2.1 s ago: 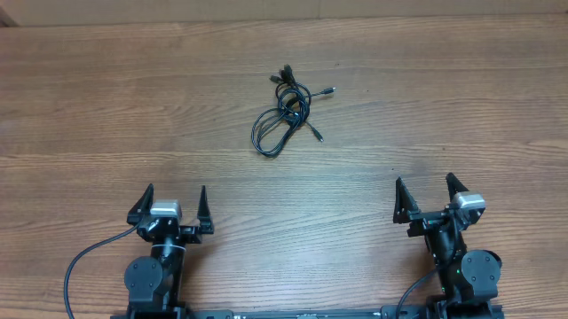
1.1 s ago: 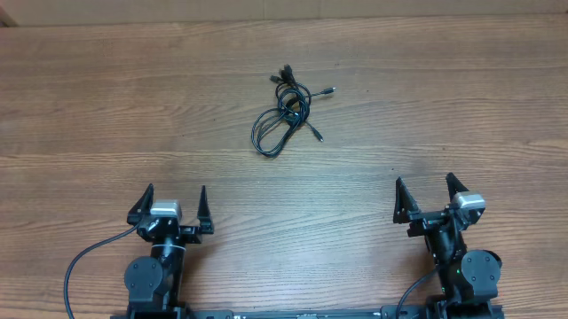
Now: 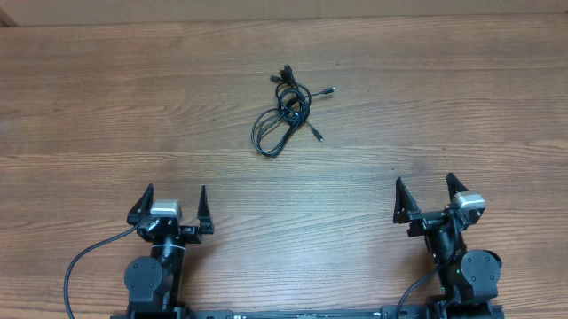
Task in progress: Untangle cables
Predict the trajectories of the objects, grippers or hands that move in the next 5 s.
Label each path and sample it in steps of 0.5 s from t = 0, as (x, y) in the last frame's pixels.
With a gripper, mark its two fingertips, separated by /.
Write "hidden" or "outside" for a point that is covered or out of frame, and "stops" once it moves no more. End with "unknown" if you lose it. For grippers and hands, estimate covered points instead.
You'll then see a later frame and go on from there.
robot's left gripper: (155, 186)/(203, 187) (155, 186)/(203, 187) (158, 186)/(205, 189) (159, 189)/(207, 193) (163, 184)/(209, 187) (168, 179)/(212, 180) (171, 178)/(214, 180) (172, 178)/(215, 181) (173, 177)/(216, 180) (179, 177)/(221, 183) (183, 176)/(224, 182)

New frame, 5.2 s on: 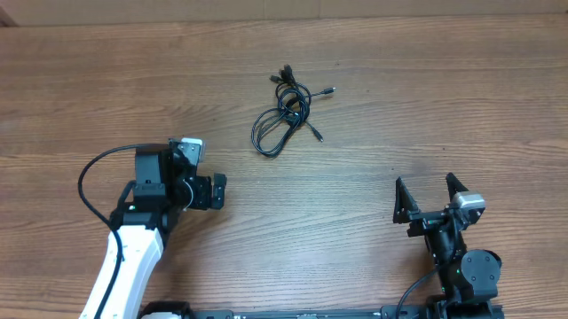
robot's left gripper: (184, 175)/(225, 181) (187, 176)/(227, 182) (194, 174)/(232, 183) (213, 172)/(250, 187) (212, 171)/(250, 186) (198, 165)/(238, 179) (204, 163)/(244, 178) (214, 163)/(252, 179) (216, 162)/(254, 176) (216, 162)/(254, 172) (216, 164)/(255, 167)

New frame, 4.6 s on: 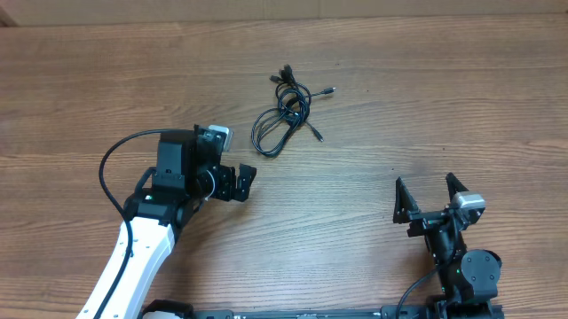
robot's left gripper: (216, 162)/(254, 171) (216, 165)/(255, 167) (217, 163)/(255, 162) (250, 142)/(286, 151) (261, 129)/(297, 133) (268, 110)/(307, 110) (262, 88)/(303, 94) (263, 80)/(295, 101) (279, 94)/(297, 111) (281, 99)/(294, 112) (291, 102)/(292, 102)

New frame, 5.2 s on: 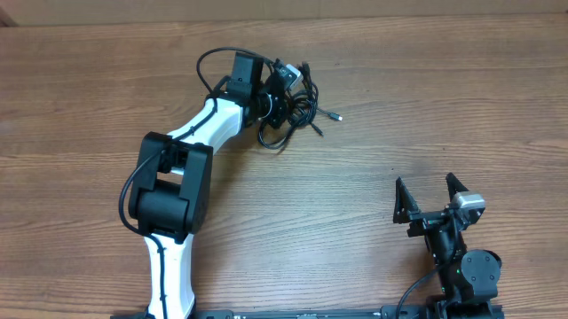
tangled black cable bundle: (295, 111) (301, 149) (301, 165) (305, 166) (314, 160) (317, 162) (322, 167) (335, 146) (355, 149) (359, 147) (362, 147)
robot's left gripper: (294, 105)/(294, 106) (305, 135)/(306, 135) (296, 160)/(296, 160) (313, 150)/(313, 150) (316, 147)/(316, 147) (317, 152)/(317, 153) (326, 160)/(326, 160) (332, 132)/(332, 133) (353, 136)/(354, 136) (358, 135)/(358, 135) (362, 136)/(362, 136)
robot's right gripper: (400, 180)/(446, 174) (400, 180)/(446, 174) (401, 179)/(446, 173) (394, 194)/(433, 178) (396, 181)/(438, 172) (359, 162)/(382, 149) (357, 166)/(377, 165) (369, 159)/(390, 160) (369, 153)/(384, 155) (370, 152)/(382, 154) (374, 152)/(385, 154)

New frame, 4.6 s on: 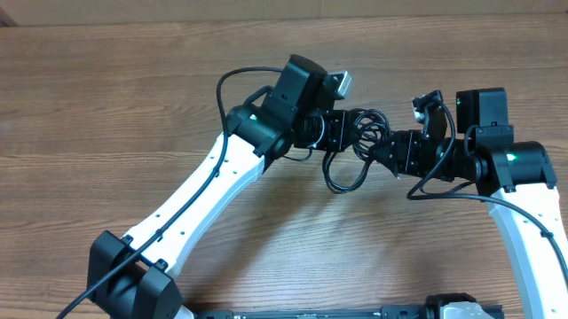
tangled black cable bundle: (359, 147) (363, 148) (367, 148) (367, 149) (359, 156) (342, 171) (348, 163) (357, 158) (361, 158) (363, 157) (360, 161)
robot's left gripper: (360, 135)/(360, 135) (363, 137)/(363, 137) (365, 138)/(366, 138) (365, 139)/(365, 139) (353, 150)/(353, 150) (324, 164)/(324, 163) (330, 152)/(331, 152) (354, 147)/(354, 147) (359, 149)/(360, 149) (364, 147)/(364, 147) (365, 148)/(365, 148)
robot's right gripper: (372, 152)/(384, 154) (375, 152)/(386, 154) (382, 152)/(385, 152) (384, 151)/(384, 151) (379, 155)/(379, 155) (376, 154)/(376, 154) (368, 152)/(383, 156) (367, 152)/(385, 156) (369, 153)/(384, 156) (375, 153)/(385, 156) (382, 155)/(382, 155)

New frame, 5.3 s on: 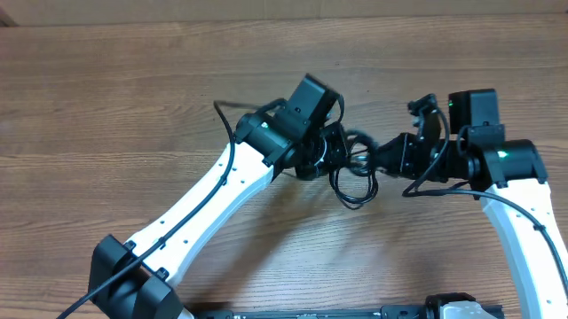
tangled black cable bundle: (356, 166) (343, 170) (348, 161) (357, 156) (360, 154) (362, 153) (360, 155) (356, 162) (343, 169) (350, 164) (358, 164)
robot's left gripper: (344, 162)/(345, 162) (313, 173)/(314, 172) (338, 149)/(339, 149) (354, 147)/(354, 147) (362, 145)/(362, 145) (363, 146)/(364, 146) (346, 150)/(346, 150) (338, 154)/(338, 154) (317, 161)/(317, 161) (344, 150)/(344, 150) (359, 153)/(359, 153)
robot's right gripper: (373, 157)/(373, 157) (369, 155)/(369, 155) (360, 154)/(379, 158) (362, 157)/(379, 159) (372, 157)/(379, 158) (377, 157)/(377, 157) (371, 155)/(371, 155) (365, 153)/(365, 153) (359, 153)/(359, 153) (364, 157)/(382, 158) (369, 153)/(383, 154)

